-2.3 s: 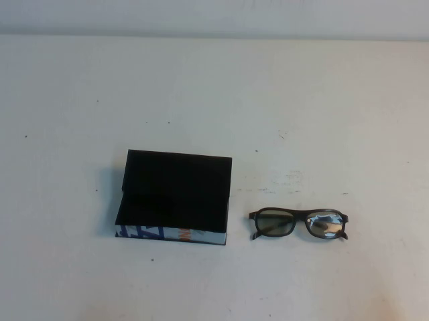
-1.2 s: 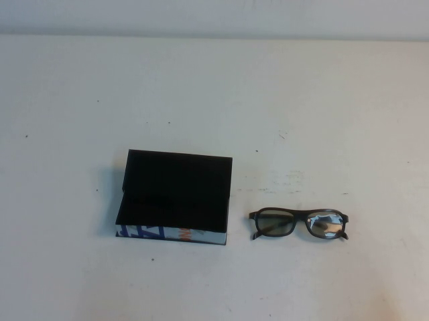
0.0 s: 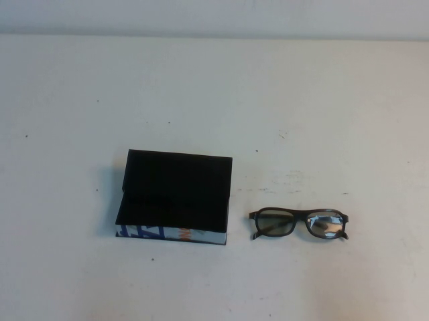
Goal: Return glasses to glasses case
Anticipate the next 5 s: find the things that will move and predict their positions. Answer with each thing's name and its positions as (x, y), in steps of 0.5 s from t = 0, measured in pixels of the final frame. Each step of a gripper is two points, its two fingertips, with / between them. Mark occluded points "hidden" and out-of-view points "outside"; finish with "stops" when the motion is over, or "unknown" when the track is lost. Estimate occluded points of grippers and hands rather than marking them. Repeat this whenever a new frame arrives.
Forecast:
black-framed glasses: (299, 224) (299, 224) (299, 224) (299, 224) (299, 224) (299, 224) (299, 224) (299, 226) (301, 228) (305, 230) (247, 202)
robot's right gripper: outside (416, 291)/(416, 291) (349, 274)/(349, 274) (299, 237)/(301, 231) (313, 219)/(311, 201) (305, 226)/(302, 202) (301, 235)/(298, 211) (300, 235)/(297, 212) (305, 236)/(301, 220) (302, 230)/(302, 225) (259, 208)/(259, 205)

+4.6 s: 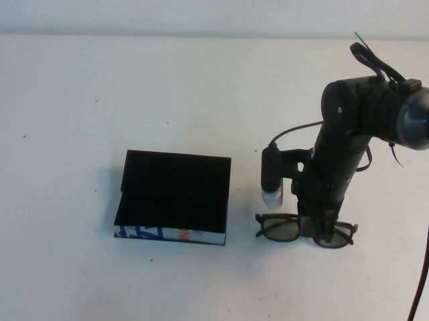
black-framed glasses: (306, 230) (232, 195) (175, 209) (175, 211) stops
robot's right gripper: (305, 232)/(305, 230) (233, 196)/(233, 193) (173, 207)/(173, 204) (175, 211)/(175, 208) (171, 210)/(171, 207) (170, 210)/(170, 207) (172, 216)/(172, 213) (172, 218)/(175, 194) (177, 180)/(184, 167) (233, 166)/(233, 166) (232, 164)/(232, 164)

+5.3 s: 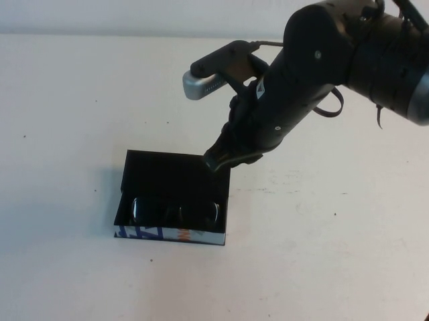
black glasses case with printed side: (174, 197) (174, 197) (174, 197) (174, 197) (174, 197) (174, 197) (174, 197) (174, 199) (173, 200) (171, 210) (170, 219)
robot's left gripper: outside (49, 255)/(49, 255) (151, 250)/(151, 250) (173, 246)/(173, 246) (176, 246)/(176, 246) (176, 246)/(176, 246) (176, 246)/(176, 246) (177, 247)/(177, 247) (177, 247)/(177, 247) (177, 247)/(177, 247) (162, 253)/(162, 253)
robot's right gripper: (230, 158)/(230, 158) (226, 145)/(226, 145) (228, 138)/(228, 138) (216, 130)/(216, 130) (196, 129)/(196, 129) (188, 146)/(188, 146) (184, 127)/(184, 127) (195, 163)/(195, 163) (190, 157)/(190, 157) (186, 170)/(186, 170) (180, 225)/(180, 225)

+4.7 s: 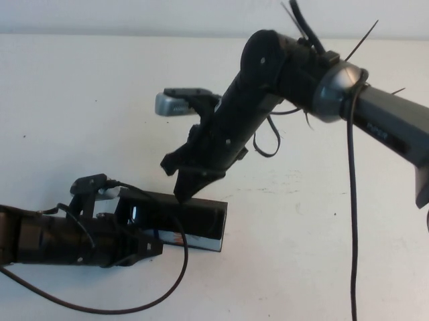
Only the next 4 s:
robot's left gripper: (176, 248)/(176, 248) (153, 239)/(153, 239) (87, 180)/(87, 180) outside outside stops
robot's right gripper: (181, 193)/(181, 193) (184, 225)/(184, 225) (185, 227)/(185, 227) (186, 154)/(186, 154) (270, 101)/(270, 101) (391, 198)/(391, 198) (421, 282)/(421, 282) outside outside

